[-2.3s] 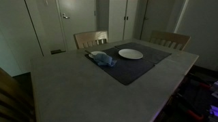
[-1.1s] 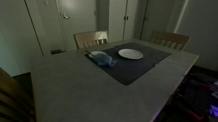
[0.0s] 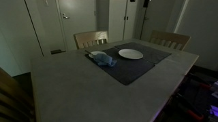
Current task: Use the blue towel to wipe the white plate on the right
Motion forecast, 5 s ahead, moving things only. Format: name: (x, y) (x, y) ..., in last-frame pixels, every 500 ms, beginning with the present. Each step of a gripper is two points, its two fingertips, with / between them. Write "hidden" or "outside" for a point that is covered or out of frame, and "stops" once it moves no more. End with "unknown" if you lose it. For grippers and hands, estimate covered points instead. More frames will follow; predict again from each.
gripper: (144, 6)/(133, 1) (141, 8)/(129, 3) (141, 8)/(129, 3) (139, 10)/(127, 6) (131, 24)/(119, 23) (127, 32)/(115, 32) (123, 33)/(112, 33) (115, 43)/(104, 45) (115, 57)/(105, 59) (114, 61)/(104, 64) (114, 64)/(104, 67)

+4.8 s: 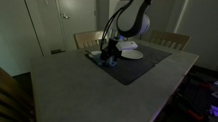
blue towel: (105, 60) (103, 60) (102, 59) (101, 58) (103, 48) (109, 38) (114, 36) (118, 36) (121, 37) (127, 43) (133, 49)
gripper: (114, 62)/(104, 65) (113, 65)/(104, 67) (110, 64)/(107, 65) (108, 63)/(108, 63) (110, 49)/(109, 49) (116, 40)/(115, 40) (123, 36)/(122, 36) (125, 36)/(124, 36) (129, 38)/(128, 38) (137, 45)/(137, 46) (145, 53)/(145, 54)

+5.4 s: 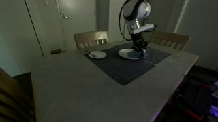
blue towel: (137, 54) (136, 55) (131, 54) (127, 53) (128, 50) (129, 53) (130, 55) (128, 53) (128, 52) (129, 52) (127, 52)
gripper: (144, 56)/(144, 56) (139, 57)/(138, 57) (131, 56)/(130, 56) (126, 56)/(125, 56) (132, 53)/(131, 53) (139, 54)/(138, 54) (133, 56)/(132, 56) (128, 55)/(127, 55) (133, 53)/(132, 53) (138, 54)/(137, 54) (132, 53)/(131, 53)

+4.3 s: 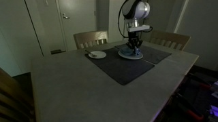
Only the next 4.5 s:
blue towel: (129, 52) (128, 52) (127, 51) (128, 50) (127, 48) (123, 46) (118, 44) (110, 47) (108, 57) (107, 62)
gripper: (136, 53)/(136, 54) (136, 54)/(135, 54) (130, 53)/(129, 53) (132, 51)/(132, 51) (140, 52)/(139, 52) (138, 52)/(137, 52) (128, 44)/(127, 44) (118, 47)/(117, 47) (117, 57)/(116, 57) (116, 64)/(115, 64)

